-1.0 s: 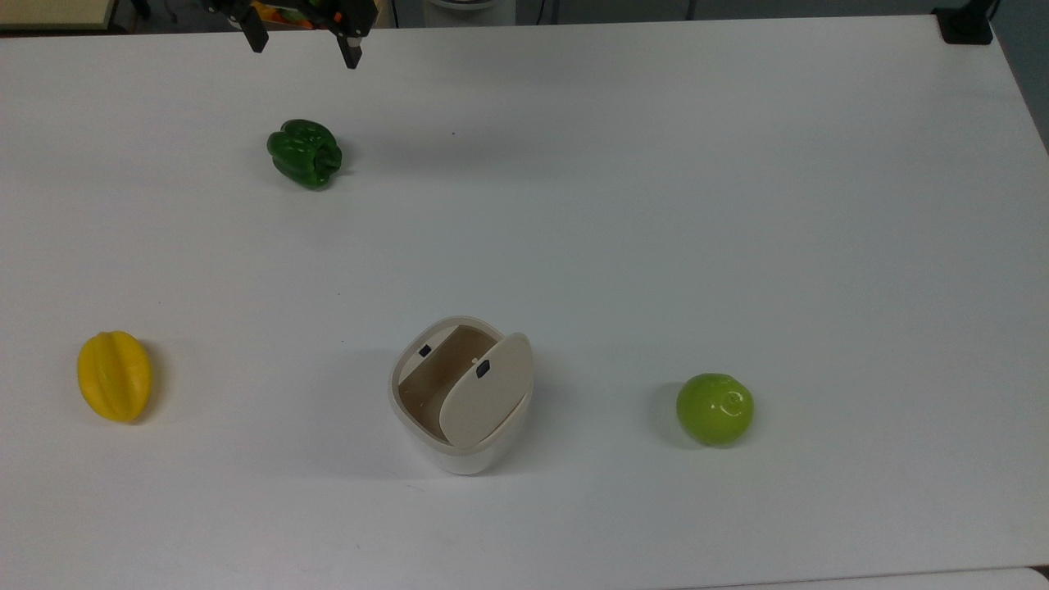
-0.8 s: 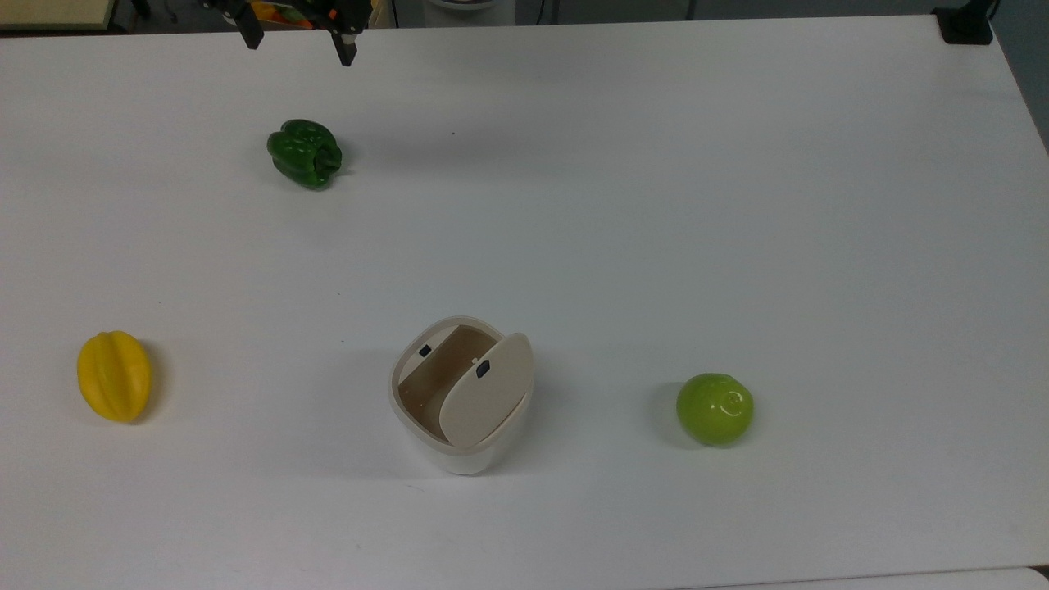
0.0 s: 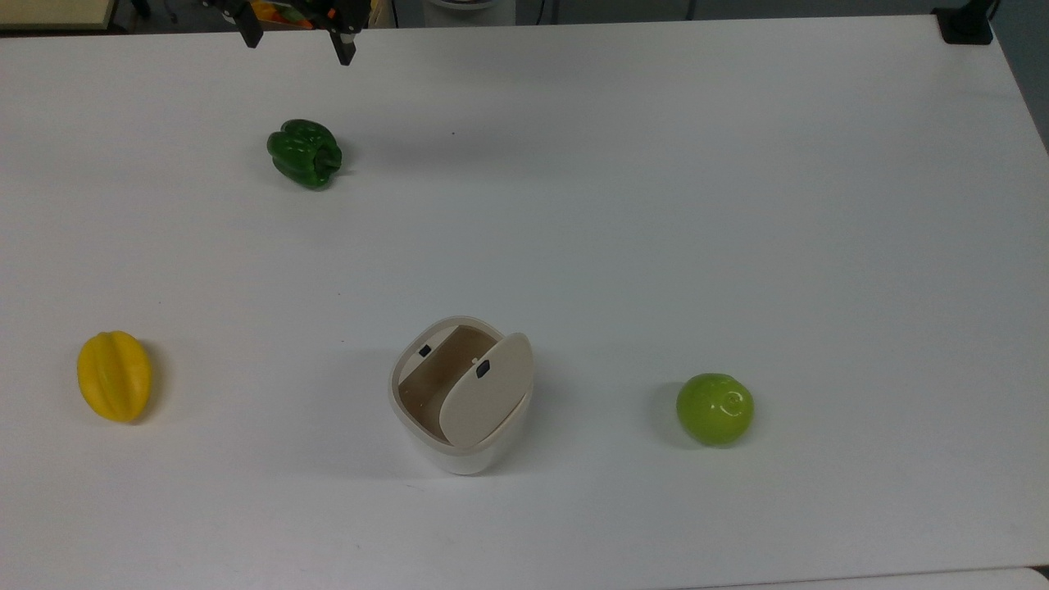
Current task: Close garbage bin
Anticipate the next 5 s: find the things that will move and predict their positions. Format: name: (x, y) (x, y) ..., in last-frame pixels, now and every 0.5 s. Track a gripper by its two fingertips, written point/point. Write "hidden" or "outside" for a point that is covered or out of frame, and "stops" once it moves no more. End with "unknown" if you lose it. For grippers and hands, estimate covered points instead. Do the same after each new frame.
beige garbage bin lid: (487, 392) (487, 392) (487, 392) (487, 392) (487, 392) (487, 392) (487, 392) (485, 391) (468, 382) stops
gripper: (265, 47)/(348, 62) (272, 69)/(358, 79) (297, 99)/(360, 103) (308, 159)/(308, 159) (364, 262)/(365, 261) (420, 338)/(421, 338) (487, 374)/(488, 374) (506, 384)/(507, 384) (446, 360)/(447, 360) (426, 356)/(427, 356) (432, 360)/(433, 359)

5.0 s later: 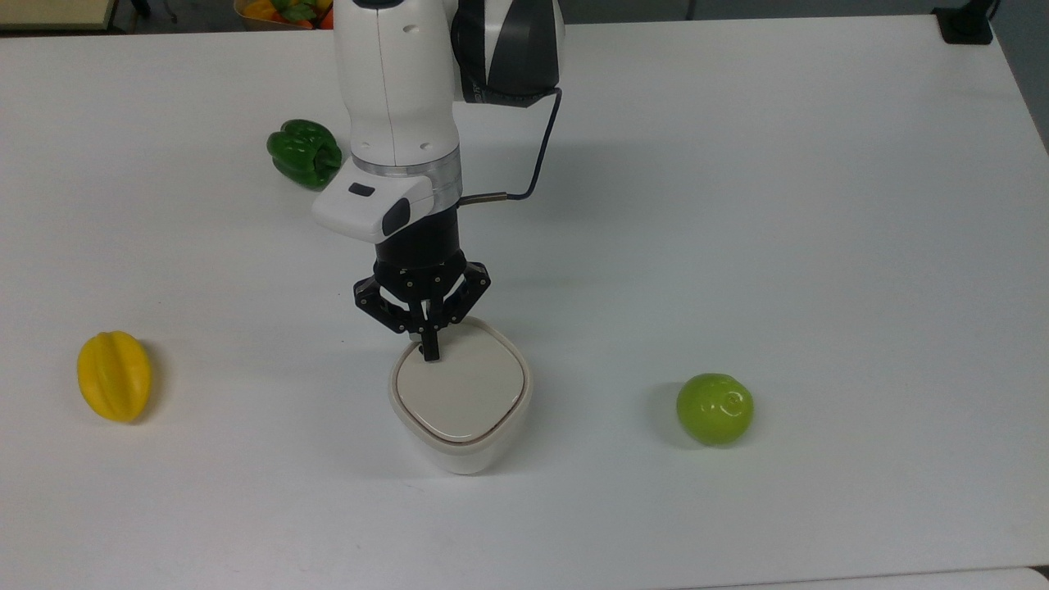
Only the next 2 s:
gripper: (432, 360)/(433, 359) (430, 358)/(431, 358) (386, 241)/(392, 241) (309, 120)/(347, 123) (243, 49)/(327, 59)

